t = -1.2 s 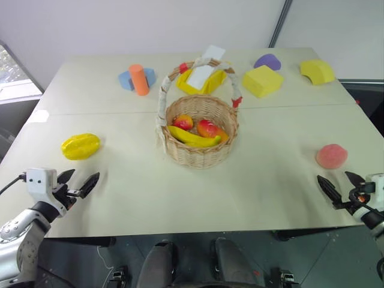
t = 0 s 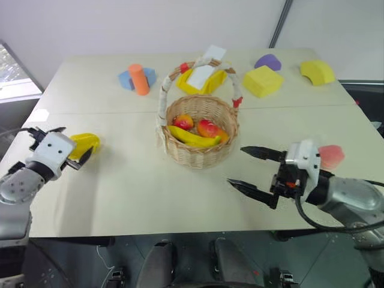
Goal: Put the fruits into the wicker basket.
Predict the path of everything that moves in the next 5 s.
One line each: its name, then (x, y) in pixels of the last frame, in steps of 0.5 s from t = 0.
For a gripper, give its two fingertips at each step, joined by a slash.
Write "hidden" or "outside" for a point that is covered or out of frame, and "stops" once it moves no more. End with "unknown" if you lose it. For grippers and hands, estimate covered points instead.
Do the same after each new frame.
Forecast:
yellow star fruit: (81, 146) (81, 146) (81, 146) (88, 138) (97, 128) (188, 122) (202, 129) (190, 125) stops
pink peach: (331, 157) (331, 157) (331, 157) (331, 157) (331, 157) hidden hidden (326, 156) (298, 142) (269, 127) (217, 117)
left gripper: (66, 128)/(94, 146) (64, 130)/(88, 148) (70, 138)/(92, 152) (79, 132)/(95, 142) (88, 124)/(104, 133) (176, 111)/(191, 129) (204, 115)/(219, 136) (228, 136)/(241, 167) (200, 134)/(213, 161) (171, 132)/(186, 155) (168, 134)/(184, 157)
right gripper: (240, 149)/(227, 179) (221, 142)/(210, 177) (215, 140)/(203, 175) (221, 131)/(209, 167) (229, 123)/(217, 158) (258, 116)/(242, 147) (281, 121)/(260, 144) (336, 147)/(317, 152) (306, 134)/(286, 145) (277, 122)/(254, 138) (222, 109)/(203, 128)

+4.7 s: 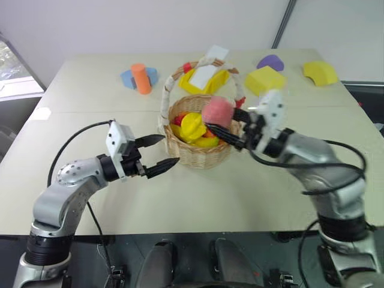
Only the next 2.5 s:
yellow star fruit: (193, 126) (188, 127) (186, 123) (203, 110) (260, 106) (292, 104)
pink peach: (218, 112) (214, 117) (210, 111) (232, 110) (289, 109) (321, 109)
wicker basket: (199, 120) (199, 120) (198, 116) (218, 106) (277, 103) (311, 101)
yellow banana: (194, 139) (193, 139) (192, 136) (209, 125) (260, 119) (290, 116)
red-orange mango: (212, 131) (211, 131) (210, 131) (224, 125) (281, 123) (313, 122)
left gripper: (166, 136)/(180, 158) (171, 133)/(188, 155) (178, 131)/(196, 151) (182, 132)/(200, 152) (186, 130)/(203, 151) (184, 128)/(201, 147)
right gripper: (225, 110)/(205, 124) (227, 106)/(207, 125) (243, 100)/(224, 109) (254, 101)/(247, 101) (308, 101)/(300, 99) (339, 103)/(332, 100)

